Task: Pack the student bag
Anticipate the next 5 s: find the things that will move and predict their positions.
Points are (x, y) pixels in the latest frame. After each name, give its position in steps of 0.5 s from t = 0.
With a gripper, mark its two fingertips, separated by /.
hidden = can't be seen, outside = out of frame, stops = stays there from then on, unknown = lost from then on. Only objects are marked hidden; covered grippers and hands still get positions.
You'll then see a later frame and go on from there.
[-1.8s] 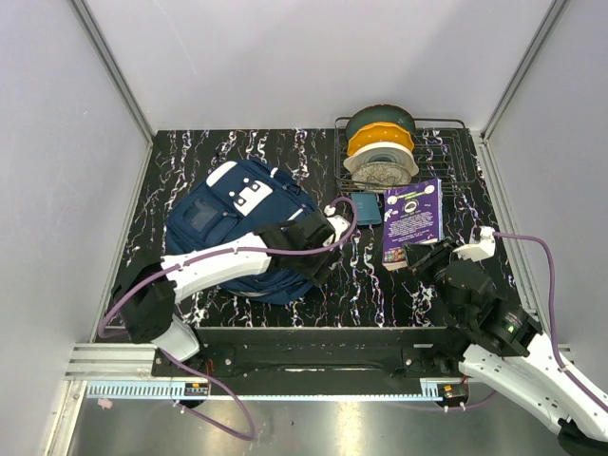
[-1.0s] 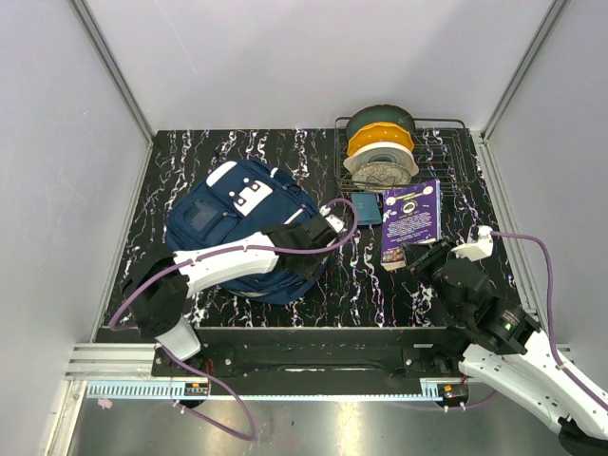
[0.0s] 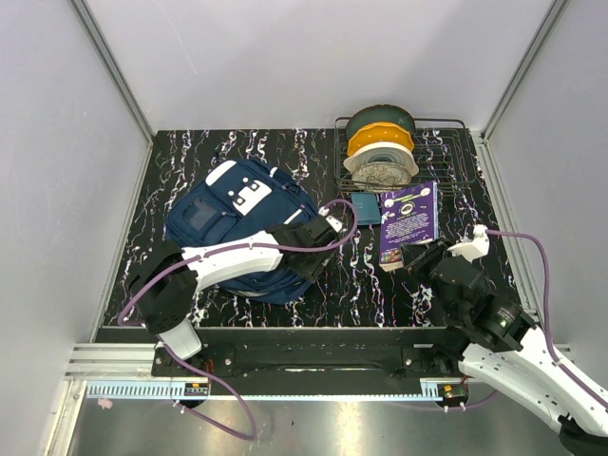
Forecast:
left gripper: (313, 281)/(326, 263) (313, 279)/(325, 261) (312, 276)/(323, 258) (307, 272)/(317, 255) (307, 277)/(319, 260) (306, 280)/(316, 267) (301, 273)/(309, 265) (297, 264)/(304, 256) (290, 257)/(296, 249) (281, 251)/(287, 241) (273, 245)/(279, 234)

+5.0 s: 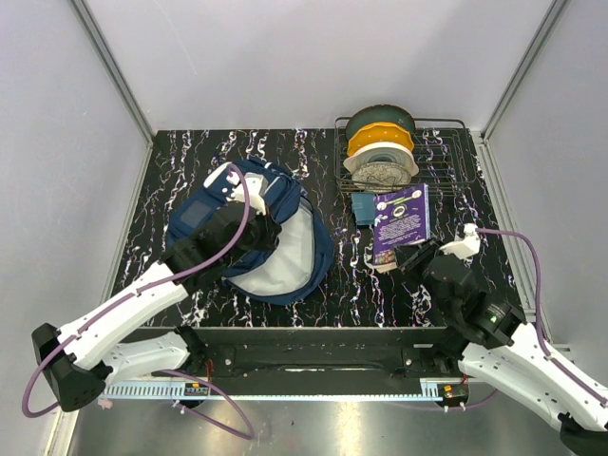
purple paperback book: (401, 228) (343, 235) (289, 243) (267, 241) (257, 226) (254, 218) hidden hidden (252, 206) stops
left gripper: (273, 245)/(278, 234) (247, 232)/(252, 223) (237, 231)/(242, 221) (233, 230)/(238, 220) (237, 229)/(242, 220) (244, 231)/(249, 221) (245, 233)/(250, 224) (243, 235)/(248, 226) (240, 237)/(246, 227) (242, 242)/(247, 232) (252, 238)/(244, 221)
right gripper: (394, 248)/(397, 260) (349, 254)/(355, 264) (304, 257)/(311, 264) (277, 249)/(284, 256) (263, 231)/(270, 240) (257, 222)/(264, 232) (263, 223)/(272, 233) (277, 228)/(291, 239) (292, 234)/(310, 245) (327, 235)/(341, 250) (348, 233)/(358, 252)

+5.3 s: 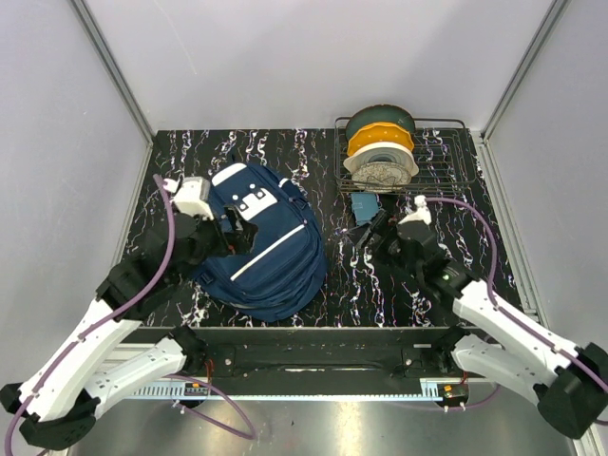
left gripper: (255, 232)/(231, 207) (238, 257)/(221, 229) (240, 251)/(221, 222) (243, 244)/(223, 215) (242, 243)/(222, 214) (242, 243)/(222, 214) (239, 243)/(219, 214) (235, 243)/(215, 215) (228, 244)/(206, 215) stops
right gripper: (346, 231)/(357, 249) (311, 251)/(331, 263) (309, 261)/(317, 265) (312, 230)/(317, 234) (317, 227)/(323, 231) (319, 227)/(326, 231) (315, 231)/(326, 237) (311, 236)/(326, 243) (296, 249)/(315, 256) (291, 252)/(310, 258) (287, 255)/(306, 260)

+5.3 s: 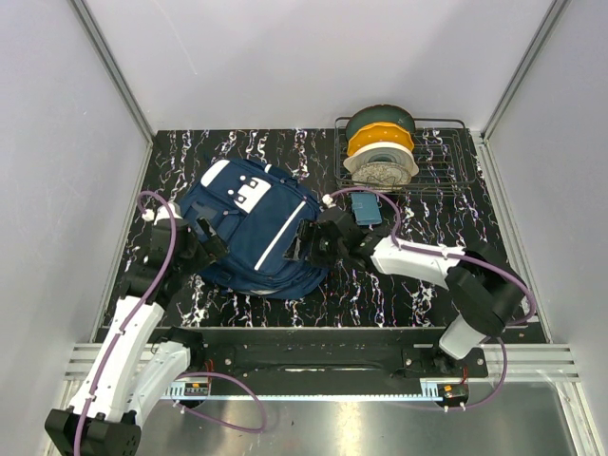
navy blue backpack: (252, 229) (251, 229) (251, 229) (251, 229) (252, 226) (254, 222) (254, 221) (253, 221) (253, 219) (255, 215) (257, 213)
left gripper: (227, 249)/(201, 219) (228, 250)/(202, 219) (228, 250)/(203, 220) (229, 251)/(203, 220) (234, 261)/(209, 232) (239, 271)/(214, 244) (241, 272)/(215, 247) (237, 272)/(215, 250) (232, 269)/(217, 253) (232, 263)/(222, 253) (231, 259)/(224, 252)
right gripper: (284, 256)/(303, 261) (288, 258)/(303, 263) (292, 260)/(304, 264) (296, 261)/(304, 265) (300, 248)/(309, 252) (305, 235)/(315, 239) (300, 252)/(314, 259) (289, 275)/(305, 282) (273, 281)/(284, 293) (255, 276)/(256, 300) (244, 269)/(247, 291)

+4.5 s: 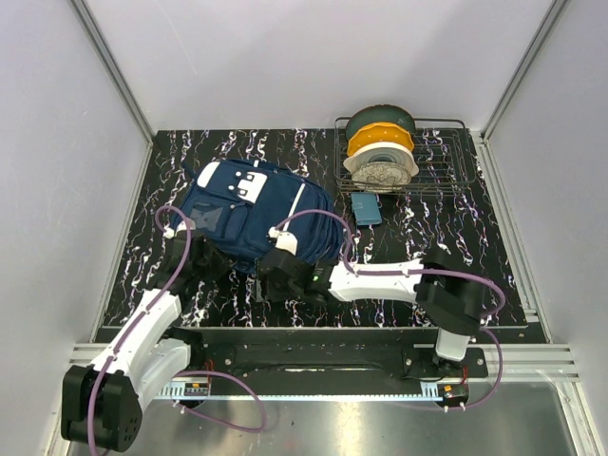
left gripper: (233, 264)/(222, 254) (231, 259)/(224, 252) (230, 256)/(224, 250) (231, 256)/(225, 250) (231, 257)/(225, 250) (228, 256)/(222, 250) (221, 255)/(216, 248) (215, 254)/(211, 247) (220, 248)/(200, 230) (229, 250)/(192, 227) (252, 265)/(215, 241)
right gripper: (257, 276)/(257, 300) (244, 269)/(248, 292) (242, 265)/(244, 275) (251, 262)/(254, 268) (270, 264)/(273, 269) (283, 267)/(286, 273) (292, 270)/(294, 277) (296, 272)/(299, 279) stops

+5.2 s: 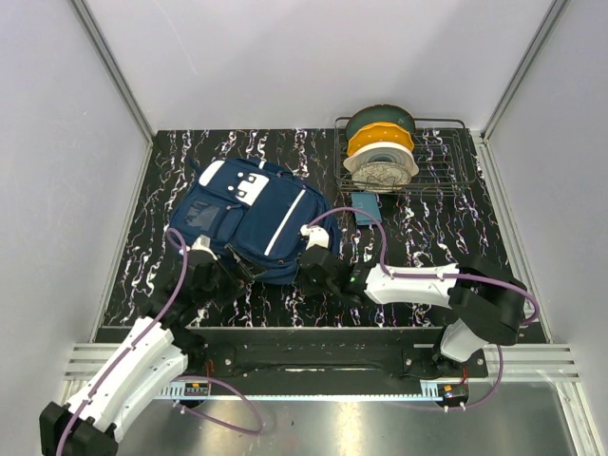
navy blue backpack: (253, 220) (251, 219) (243, 217) (234, 217) (239, 218) stops
left gripper: (264, 272)/(229, 246) (265, 274)/(242, 257) (238, 266)/(221, 256) (213, 261)/(195, 252) (210, 241)/(164, 224) (242, 260)/(200, 238) (268, 260)/(229, 236) (285, 265)/(253, 239) (274, 284)/(268, 263) (266, 297)/(280, 270) (270, 283)/(275, 275)
right gripper: (295, 275)/(298, 281) (299, 275)/(302, 285) (302, 273)/(305, 284) (303, 270)/(305, 280) (306, 269)/(310, 277) stops

